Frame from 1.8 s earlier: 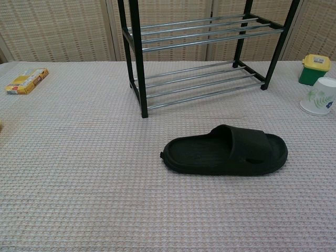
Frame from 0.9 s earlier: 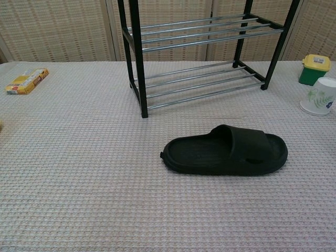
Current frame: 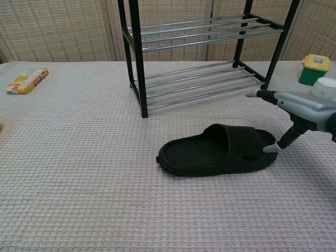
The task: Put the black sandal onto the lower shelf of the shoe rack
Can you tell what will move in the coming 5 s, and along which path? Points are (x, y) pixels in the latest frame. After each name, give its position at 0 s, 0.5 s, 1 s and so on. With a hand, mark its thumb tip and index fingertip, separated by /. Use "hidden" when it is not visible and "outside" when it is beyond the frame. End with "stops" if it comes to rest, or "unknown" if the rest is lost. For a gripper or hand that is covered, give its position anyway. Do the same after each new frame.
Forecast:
black sandal: (218, 151) (202, 153) (202, 153) (202, 153) (202, 153) (219, 147) (233, 135) (237, 128) (237, 128) (237, 128) (240, 124)
five-fingered robot hand: (264, 150)/(246, 95) (234, 123)/(225, 70) (234, 133)/(210, 67) (184, 164)/(146, 117) (167, 180)/(130, 140) (203, 187)/(163, 149) (245, 173)/(205, 135) (269, 153)/(236, 103) (258, 148)/(239, 94) (237, 145)/(228, 96) (239, 137)/(237, 91)

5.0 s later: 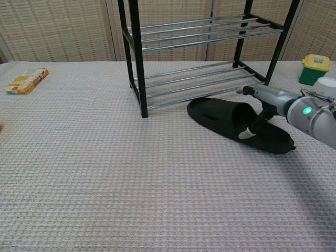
black sandal: (240, 124) (242, 123) (240, 121) (243, 113) (248, 96) (239, 79) (216, 72) (213, 73) (212, 74) (205, 76) (203, 79)
five-fingered robot hand: (239, 137)/(237, 91) (257, 142)/(255, 97) (261, 141)/(258, 100) (263, 131)/(261, 101) (269, 113)/(267, 90) (257, 97)/(259, 76) (227, 88)/(233, 70) (222, 88)/(230, 72) (220, 88)/(232, 69) (212, 87)/(229, 60) (209, 88)/(225, 56)

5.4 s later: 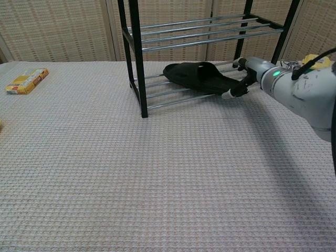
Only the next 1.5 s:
five-fingered robot hand: (223, 96)/(233, 65) (223, 108)/(231, 76) (225, 104)/(231, 69) (260, 91)/(257, 48)

